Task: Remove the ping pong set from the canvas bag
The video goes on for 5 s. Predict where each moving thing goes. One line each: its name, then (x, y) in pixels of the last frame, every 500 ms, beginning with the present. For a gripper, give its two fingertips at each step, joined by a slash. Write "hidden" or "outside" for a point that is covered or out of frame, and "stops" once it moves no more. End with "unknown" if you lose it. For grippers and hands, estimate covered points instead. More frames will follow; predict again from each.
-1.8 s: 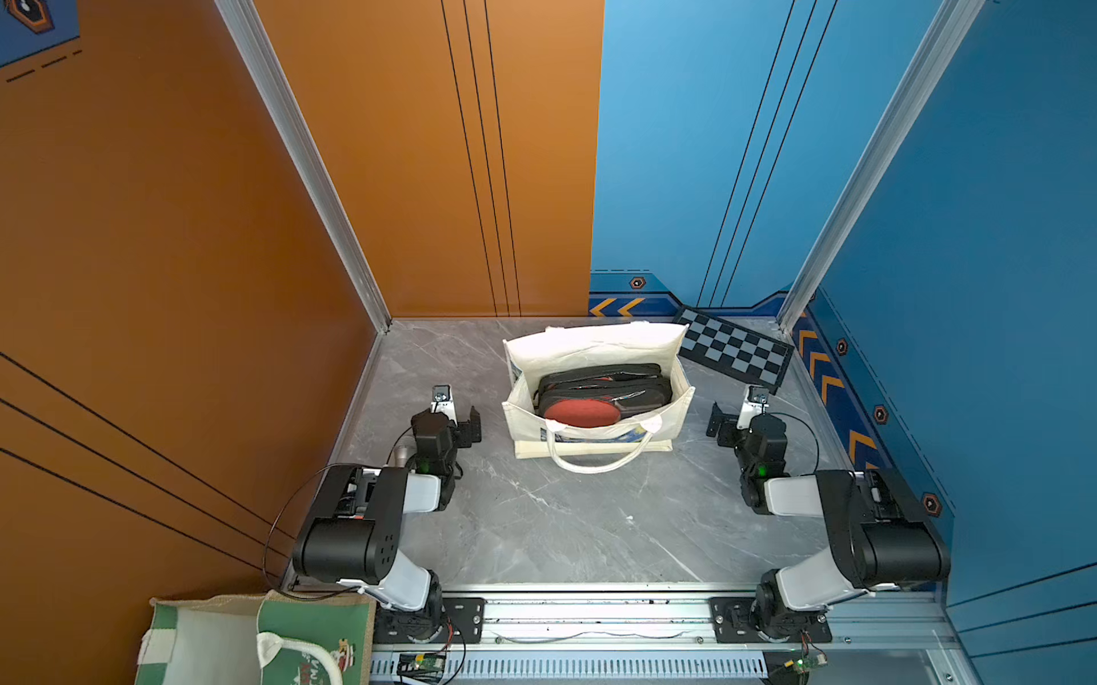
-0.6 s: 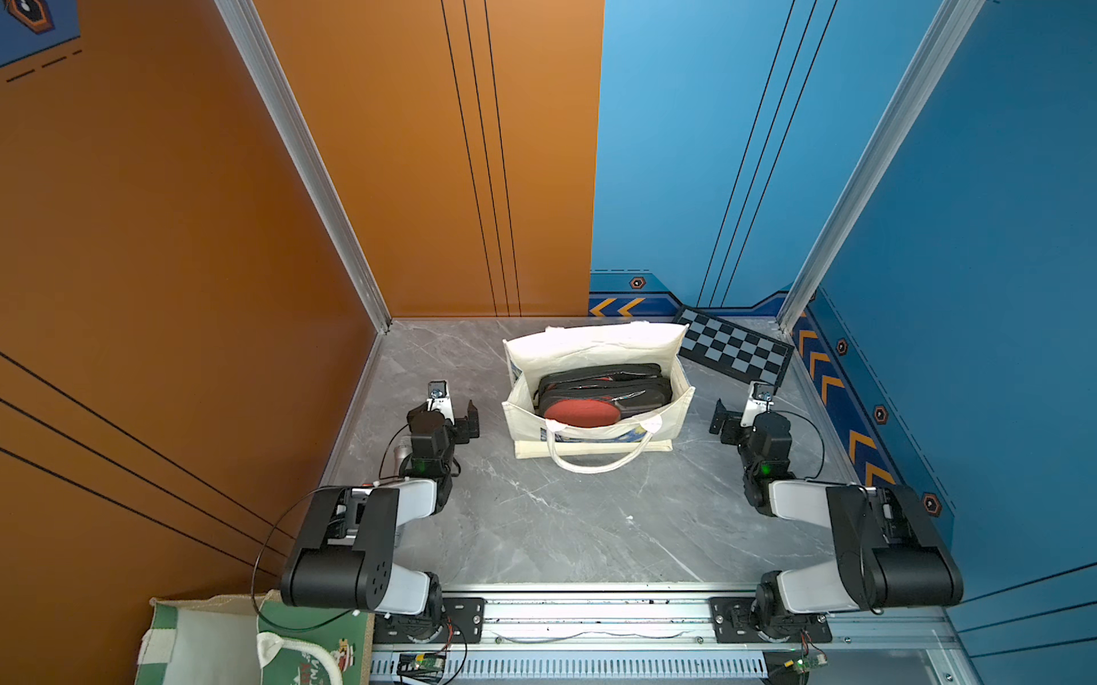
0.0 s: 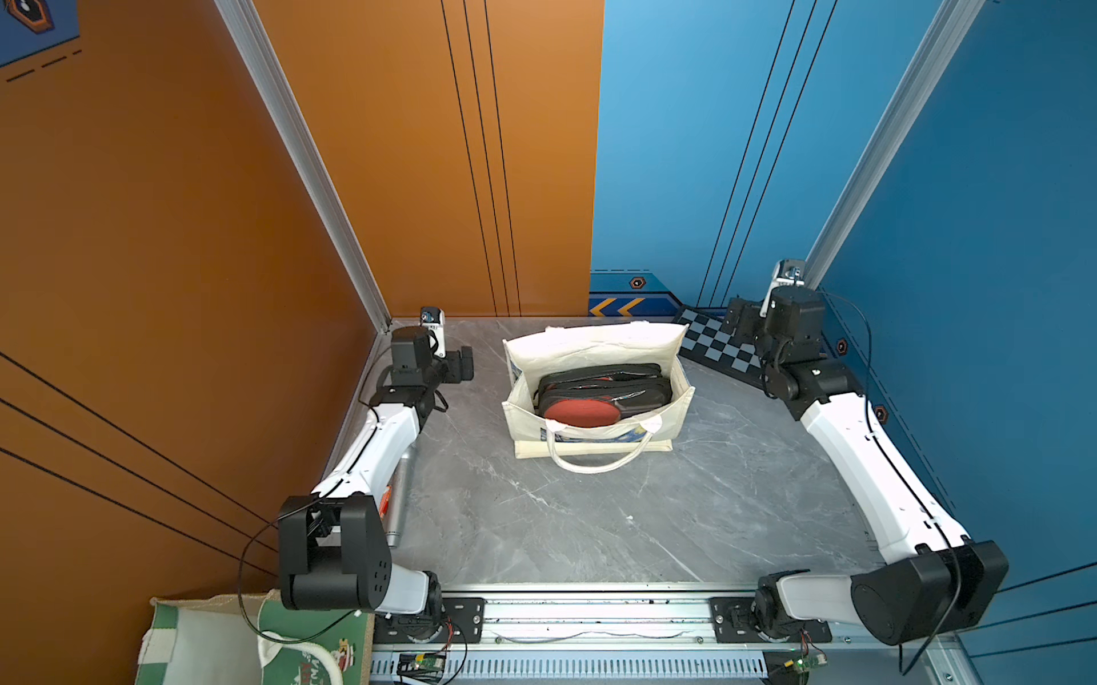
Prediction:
cased red paddle set 2: (598, 378) (598, 378) (598, 378) (598, 378) (598, 379) (597, 382) (595, 387) (596, 390) (597, 389) (598, 388) (591, 409)
cased red paddle set 3: (602, 392) (602, 392) (602, 392) (602, 392) (602, 392) (600, 394) (597, 403) (598, 404) (598, 402) (599, 402) (590, 422)
robot's left gripper: (429, 350)/(470, 351) (464, 323)/(507, 328) (492, 332)/(533, 346) (499, 355)/(518, 357) (511, 363)/(520, 364) (511, 363)/(512, 363) (509, 375)/(510, 375) (509, 378)/(510, 378) (513, 371)/(513, 371) stops
robot's right gripper: (736, 301)/(790, 310) (609, 332)/(647, 303) (590, 380)/(615, 349) (593, 376)/(617, 349) (602, 370)/(625, 345) (594, 395)/(614, 365) (597, 446)/(609, 416) (587, 378)/(606, 352) (588, 379)/(606, 352) (608, 387)/(623, 360) (606, 387)/(609, 381)

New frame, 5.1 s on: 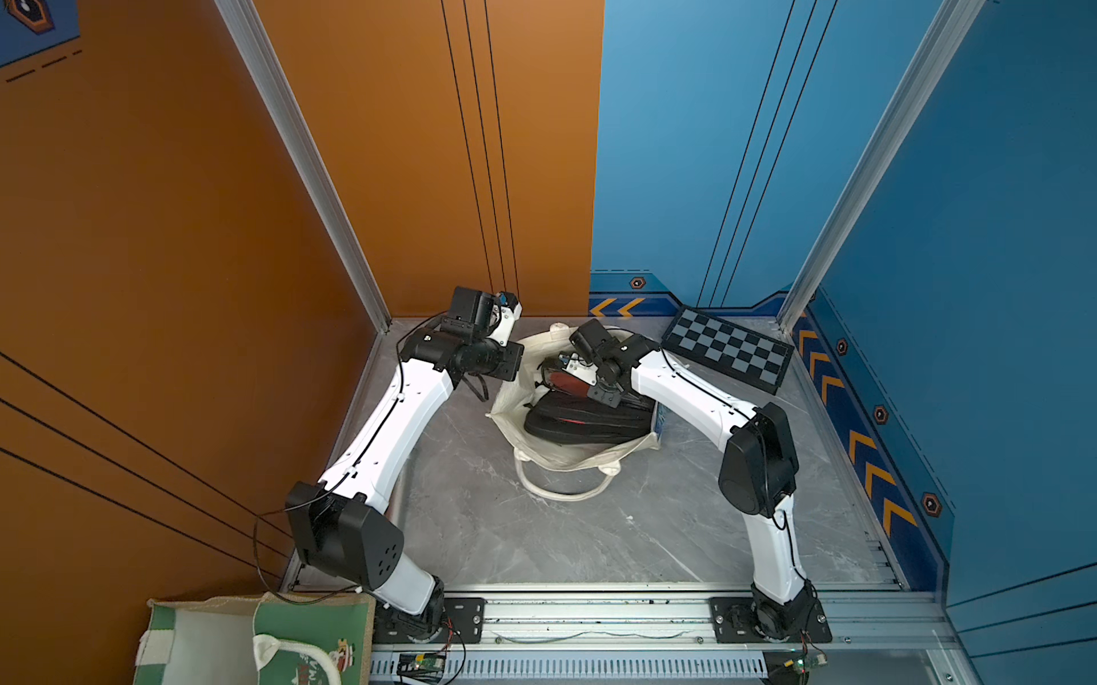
cream canvas tote bag: (576, 401) (581, 388) (583, 378) (575, 381) (560, 381) (543, 384) (526, 413) stops
cased red paddle set 1: (596, 385) (593, 367) (607, 329) (664, 287) (707, 319) (698, 396) (663, 468) (652, 449) (661, 462) stops
cased red paddle set 2: (590, 413) (591, 402) (589, 394) (583, 386) (569, 381) (549, 383) hidden hidden hidden hidden hidden
cased red paddle set 3: (588, 426) (588, 415) (583, 405) (576, 398) (563, 392) (544, 393) hidden hidden hidden hidden hidden
robot's left gripper: (515, 359)/(516, 359) (522, 333)/(523, 334) (522, 315)/(523, 315) (520, 308)/(521, 308) (495, 304)/(496, 304) (464, 301)/(466, 300) (507, 307)/(510, 307) (480, 347)/(494, 347) (442, 392)/(464, 396) (426, 415)/(448, 417) (416, 426)/(440, 423)
robot's right gripper: (608, 385)/(609, 384) (603, 370)/(605, 367) (622, 341)/(625, 337) (669, 309)/(671, 307) (754, 314)/(756, 316) (719, 401)/(722, 403) (680, 467)/(683, 469) (669, 450)/(672, 452) (685, 463)/(703, 474) (664, 440)/(698, 440) (534, 468)/(556, 432)

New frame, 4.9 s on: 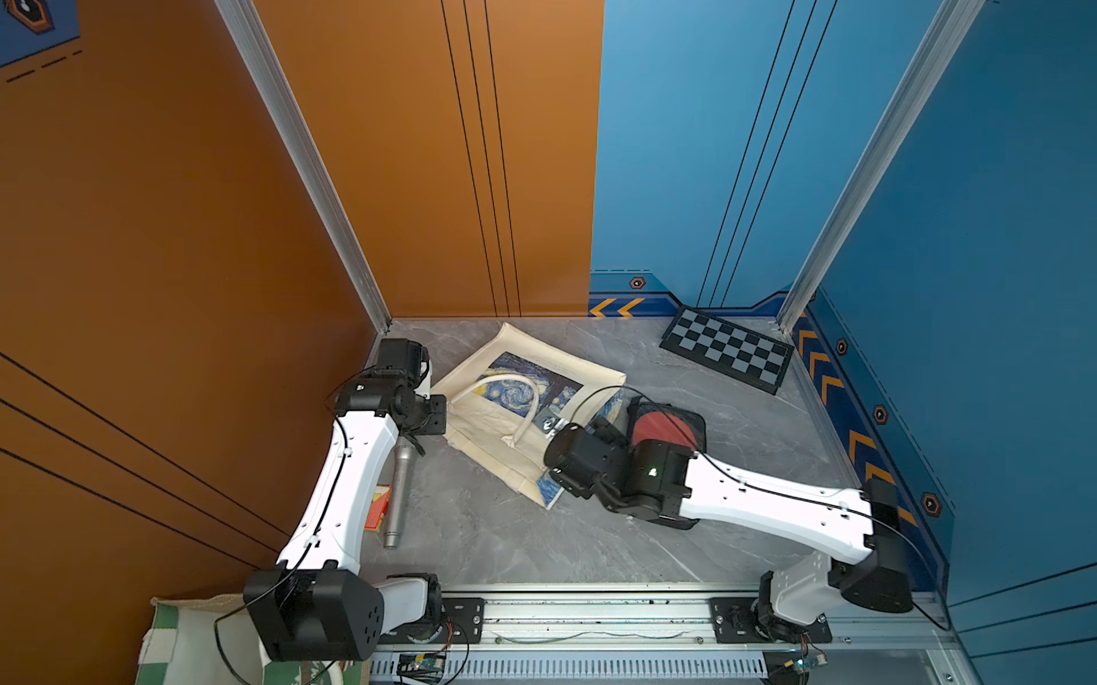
cream canvas tote bag: (526, 413) (526, 413) (526, 410) (528, 405) (535, 406) (542, 405) (549, 383) (551, 375) (546, 396) (539, 420) (538, 420)
cased red paddle set 3: hidden hidden hidden (531, 409) (540, 412) (543, 414) (551, 410) (554, 409) (549, 416) (542, 426) (542, 425)
robot's left gripper: (417, 421)/(442, 420) (415, 431)/(438, 427) (417, 433)/(441, 428) (425, 423)/(448, 420) (457, 413)/(474, 412) (445, 426)/(472, 429) (473, 425)/(474, 425) (490, 383)/(491, 383) (481, 405)/(482, 405) (472, 421)/(473, 421) (470, 423)/(471, 423)
robot's right gripper: (563, 459)/(591, 426) (511, 466)/(529, 427) (530, 429)/(534, 419) (556, 378)/(558, 376) (572, 368)/(574, 366) (582, 345)/(584, 344) (585, 334)/(587, 333) (559, 346)/(574, 328) (535, 402)/(542, 384) (540, 456)/(546, 430) (550, 423)/(555, 402)

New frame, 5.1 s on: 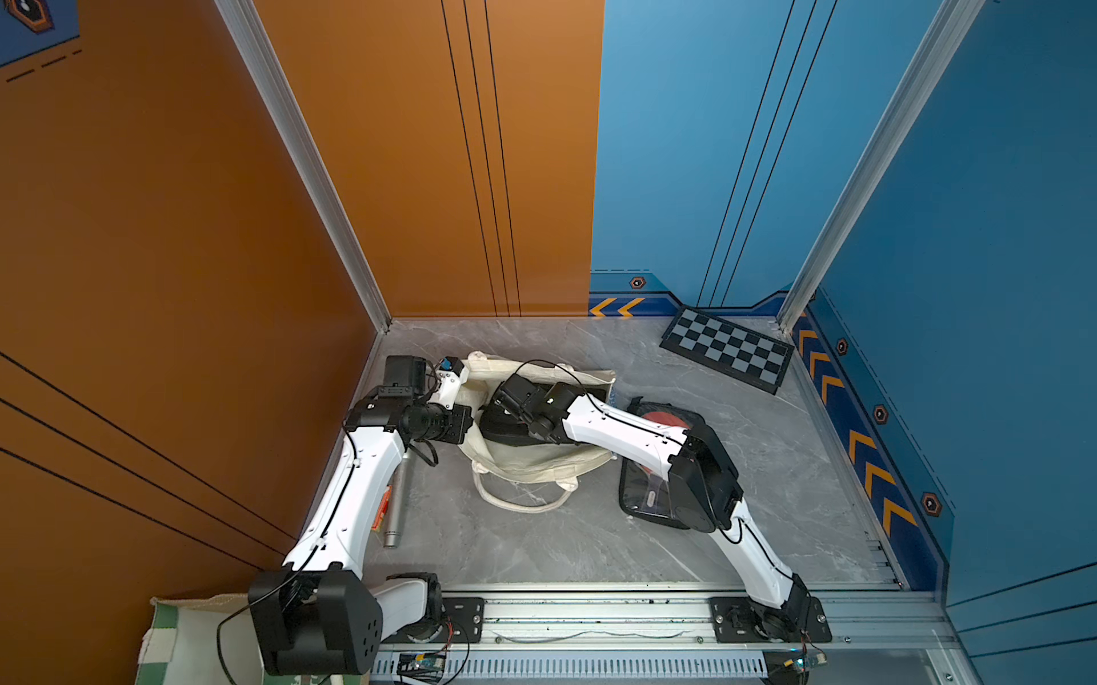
cream canvas tote bag: (538, 420) (540, 409) (540, 389) (550, 359) (552, 341) (553, 339) (554, 339) (554, 338) (554, 337) (554, 337) (551, 348)
cased red paddle set 2: (540, 414) (543, 408) (538, 397) (634, 306) (727, 308) (666, 425) (569, 459) (566, 458) (569, 472) (575, 477) (576, 478)
cased red paddle set 3: (542, 425) (543, 418) (542, 409) (551, 385) (555, 368) (558, 362) hidden hidden hidden hidden (554, 382)
robot's left gripper: (470, 423)/(471, 423) (471, 418)/(472, 418) (474, 394)/(475, 394) (487, 367)/(488, 367) (491, 349)/(492, 349) (496, 345)/(496, 345) (496, 343)/(497, 342) (497, 341)/(498, 341) (498, 344)/(499, 343) (497, 344)/(498, 344) (497, 354)/(499, 353)
robot's right gripper: (552, 420)/(557, 399) (555, 408)/(555, 408) (553, 373)/(553, 372) (636, 311)/(637, 310) (738, 329)/(739, 329) (687, 428)/(688, 429) (582, 462)/(583, 463) (571, 460)/(572, 461) (591, 479)/(591, 480) (601, 474)/(616, 482) (617, 376)/(636, 376)

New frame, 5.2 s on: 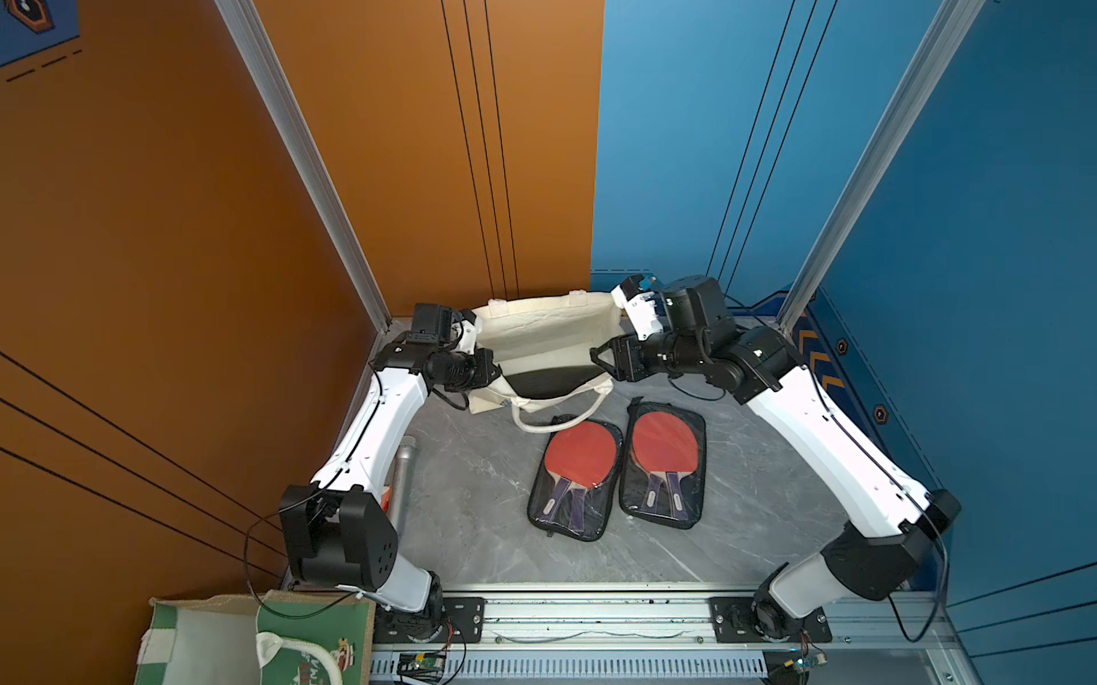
cream canvas tote bag: (550, 353) (548, 409) (546, 415) (548, 418) (550, 404) (555, 369) (578, 349) (586, 338) (590, 324) stops
cased red paddle set 3: (554, 382) (548, 411) (551, 413) (552, 414) (556, 398) (561, 367) (677, 280) (599, 351) (533, 432) (508, 464) (487, 458)
robot's left gripper: (499, 374)/(500, 374) (491, 413)/(492, 413) (487, 413)/(489, 414) (489, 419)/(490, 419) (494, 411)/(494, 411) (496, 370)/(497, 370) (524, 350)/(525, 350) (534, 340)/(535, 340) (538, 326)/(538, 325) stops
robot's right gripper: (592, 358)/(612, 351) (551, 438)/(566, 415) (554, 456)/(561, 419) (553, 440)/(559, 406) (561, 400)/(562, 398) (573, 381)/(575, 376) (688, 298)/(693, 296) (613, 363)/(615, 364) (549, 435)/(551, 436) (520, 461)/(523, 463) (500, 456)/(503, 459)

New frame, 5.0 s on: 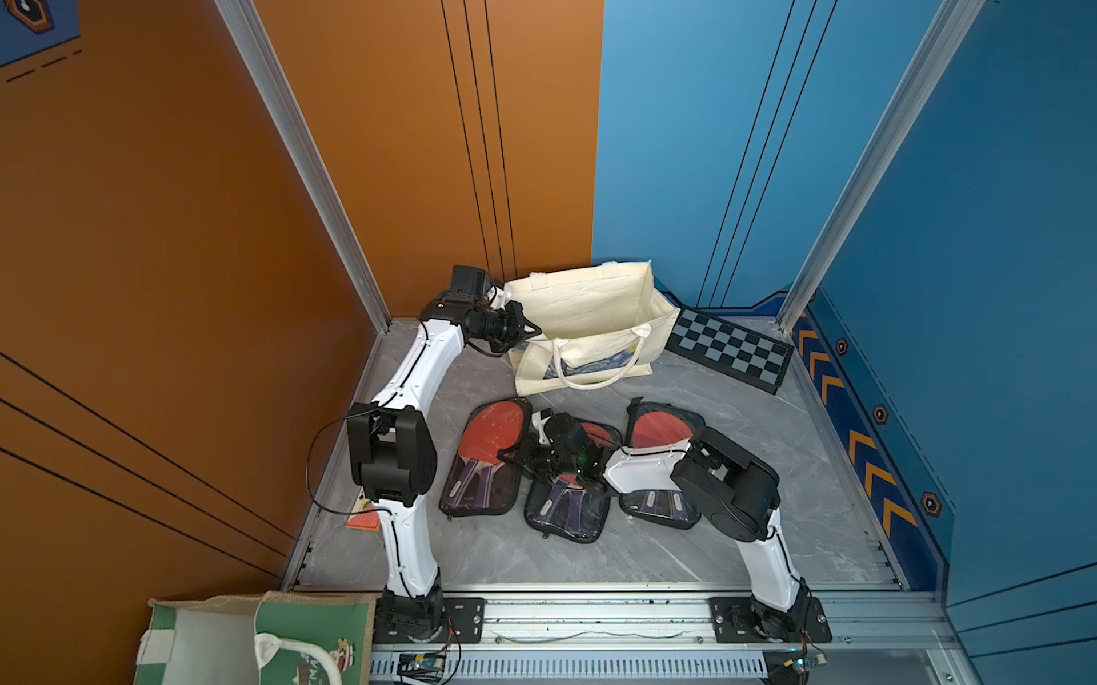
robot's left gripper: (541, 332)/(541, 331) (541, 331)/(541, 331) (541, 331)/(542, 330) (536, 331)/(544, 323) (527, 337)/(540, 324) (526, 359)/(544, 358) (512, 373)/(532, 375) (477, 410)/(504, 416) (480, 427)/(506, 431) (502, 399)/(527, 401) (491, 387)/(517, 392)
robot's right gripper: (500, 456)/(503, 459) (505, 471)/(526, 483) (528, 446)/(557, 450) (576, 405)/(606, 408) (571, 384)/(600, 387) (565, 397)/(593, 396) (587, 390)/(616, 388) (691, 357)/(734, 361) (700, 384)/(738, 395) (683, 370)/(713, 388) (668, 346)/(693, 366)

